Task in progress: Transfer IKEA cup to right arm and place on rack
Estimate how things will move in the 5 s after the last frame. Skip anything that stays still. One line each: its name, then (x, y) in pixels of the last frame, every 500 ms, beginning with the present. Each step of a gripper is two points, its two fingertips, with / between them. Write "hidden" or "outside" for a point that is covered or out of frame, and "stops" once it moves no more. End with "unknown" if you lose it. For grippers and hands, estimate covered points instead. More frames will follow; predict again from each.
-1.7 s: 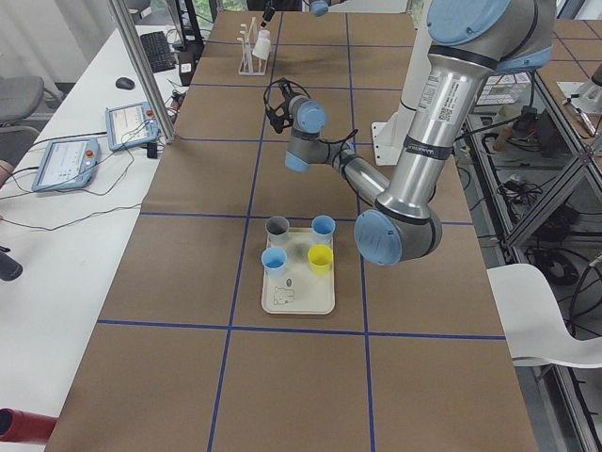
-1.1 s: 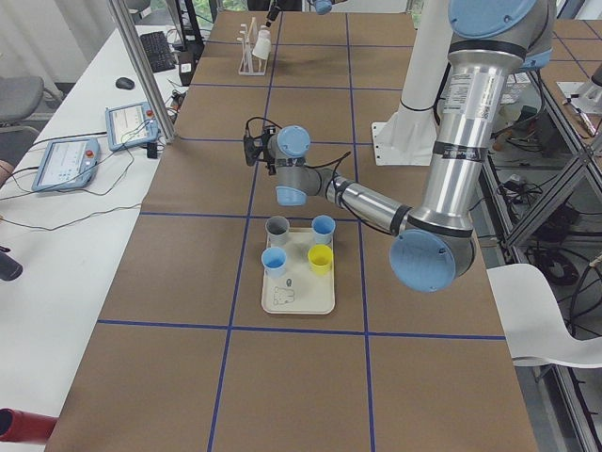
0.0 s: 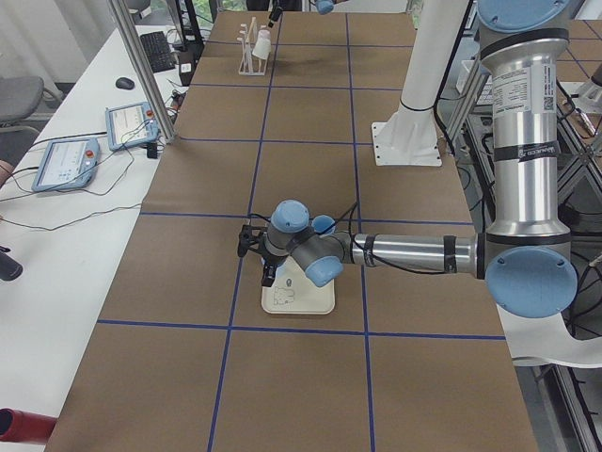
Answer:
light blue cup: (274, 262) (274, 262) (274, 262) (269, 249) (260, 223) (250, 197) hidden hidden hidden (295, 45) (295, 41)
robot's left gripper: (264, 281)/(269, 256) (266, 285)/(269, 263) (272, 278)/(273, 265) (275, 267)/(276, 266) (265, 256)/(265, 255) (254, 219)/(254, 218) (256, 156)/(255, 156) (276, 107)/(275, 106) (296, 70)/(296, 69) (302, 52)/(302, 51) (303, 48)/(302, 47)
robot's right gripper: (270, 28)/(271, 21) (271, 29)/(271, 21) (271, 29)/(271, 21) (271, 29)/(271, 22) (272, 32)/(272, 25) (277, 37)/(275, 32) (279, 39)/(279, 41) (274, 34)/(279, 46) (274, 29)/(283, 45) (279, 21)/(289, 40) (289, 17)/(298, 39)

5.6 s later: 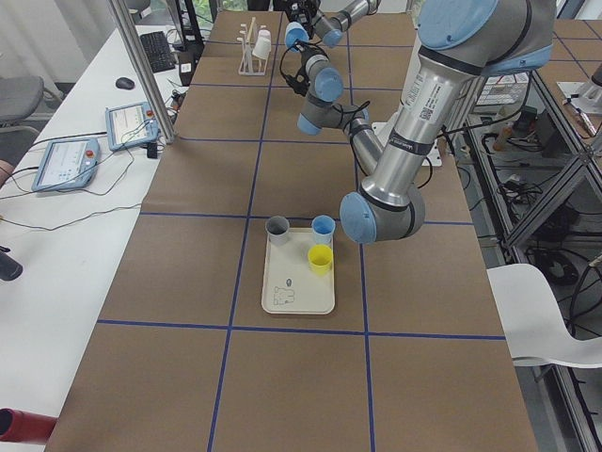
light blue cup: (296, 36) (299, 33) (302, 31) (303, 29) (304, 30) (298, 31) (287, 33) (275, 35) (268, 31) (265, 20) (263, 13)
robot's left gripper: (303, 45)/(303, 45) (307, 42)/(306, 41) (310, 39)/(310, 39) (311, 39)/(311, 39) (312, 39)/(311, 39) (315, 41)/(310, 36) (317, 53)/(299, 37) (313, 64)/(296, 46) (311, 72)/(295, 54) (310, 76)/(293, 58) (310, 77)/(294, 60)
robot's right gripper: (293, 16)/(303, 40) (295, 16)/(304, 40) (295, 16)/(304, 40) (296, 17)/(305, 41) (296, 18)/(305, 41) (297, 21)/(304, 38) (290, 20)/(296, 37) (277, 30)/(279, 41) (264, 22)/(265, 25) (261, 12)/(261, 7) (262, 14)/(261, 7)

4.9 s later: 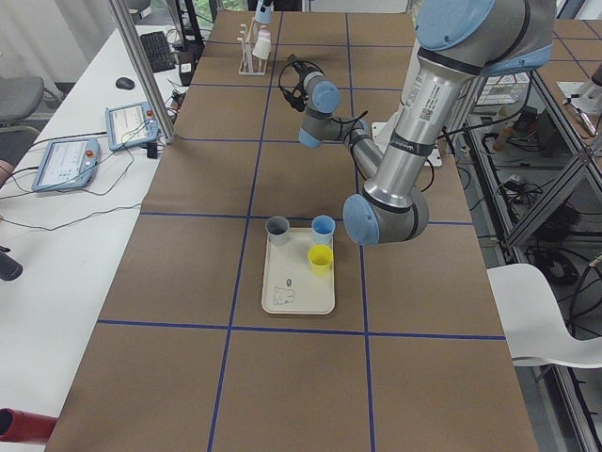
light blue cup: (263, 12) (262, 16) (261, 19) (262, 24) (263, 29) stops
robot's left gripper: (310, 77)/(293, 59) (309, 78)/(293, 60) (309, 78)/(293, 60) (310, 77)/(293, 60) (309, 78)/(293, 60) (306, 84)/(293, 63) (297, 108)/(292, 84) (294, 121)/(289, 97) (282, 137)/(278, 112) (263, 181)/(266, 156) (238, 223)/(244, 198)
robot's right gripper: (262, 12)/(261, 6) (260, 16)/(260, 10) (260, 19)/(259, 13) (261, 22)/(260, 15) (262, 25)/(261, 18) (262, 27)/(261, 17) (261, 20)/(260, 11) outside outside outside outside

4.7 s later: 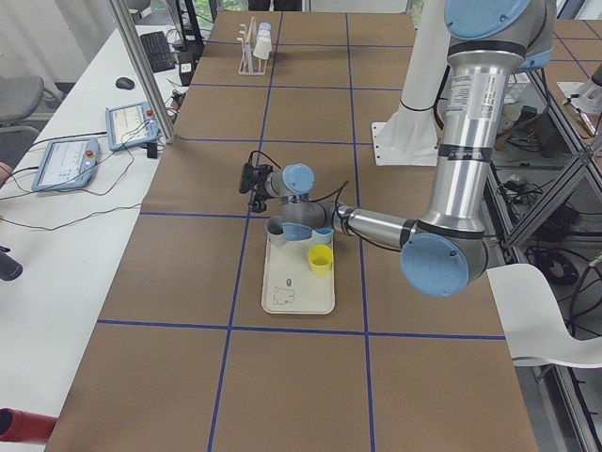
yellow cup: (321, 259) (321, 259) (321, 259) (321, 259) (321, 259) (321, 259) (321, 259) (321, 259) hidden hidden (249, 151)
robot's left gripper: (251, 202)/(256, 177) (227, 241)/(234, 215) (222, 270)/(230, 242) (275, 296)/(278, 267) (306, 279)/(305, 250) (320, 276)/(318, 249) (326, 278)/(324, 256) (326, 269)/(325, 266) (319, 262)/(318, 261) (277, 225)/(277, 224) (255, 149)/(255, 148)
robot's right gripper: outside outside outside outside (269, 6)/(268, 0) (270, 10)/(268, 4) (271, 12)/(269, 6) (272, 14)/(269, 7) (272, 18)/(270, 12) (275, 31)/(273, 28) (275, 46)/(277, 48)

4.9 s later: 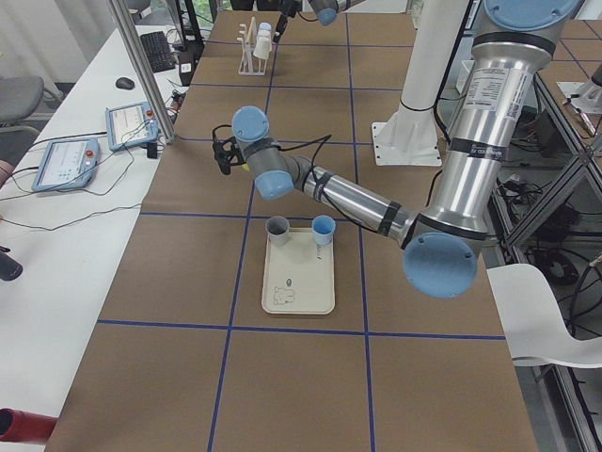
yellow cup: (247, 158) (253, 128) (258, 97) (263, 67) (270, 64) (278, 63) (284, 62) (286, 59) (281, 60) (275, 61) (268, 63)
robot's left gripper: (256, 167)/(256, 167) (260, 109)/(259, 108) (265, 84)/(264, 83) (269, 74)/(269, 74) (274, 73)/(274, 73) (284, 72)/(284, 72) (291, 69)/(291, 69) (293, 66)/(293, 66) (294, 66)/(293, 65) (300, 75)/(285, 57) (294, 81)/(278, 61)
robot's right gripper: (275, 43)/(276, 44) (275, 51)/(283, 59) (273, 52)/(286, 67) (273, 47)/(288, 65) (274, 48)/(290, 67) (275, 49)/(290, 68) (275, 50)/(290, 69) (274, 50)/(289, 68) (275, 52)/(286, 66) (274, 51)/(284, 65) (263, 56)/(270, 66)

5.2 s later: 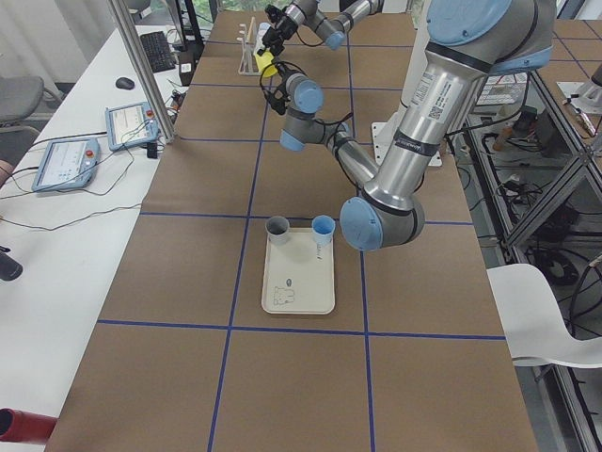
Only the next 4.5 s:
yellow cup: (266, 63) (250, 39) (242, 32) (236, 29) (232, 27) (234, 30) (237, 38) (240, 46) stops
robot's left gripper: (292, 84)/(277, 64) (291, 90)/(275, 70) (290, 95)/(274, 75) (290, 97)/(274, 78) (290, 97)/(275, 78) (290, 97)/(275, 78) (290, 98)/(274, 78) (288, 110)/(274, 89) (272, 148)/(266, 122) (254, 192)/(257, 166)
robot's right gripper: (259, 56)/(264, 63) (246, 38)/(249, 37) (226, 21)/(230, 15) (223, 22)/(228, 15) (226, 29)/(231, 22) (228, 31)/(233, 23) (230, 32)/(236, 25) (231, 35)/(238, 25) (232, 32)/(240, 23) (242, 38)/(248, 31)

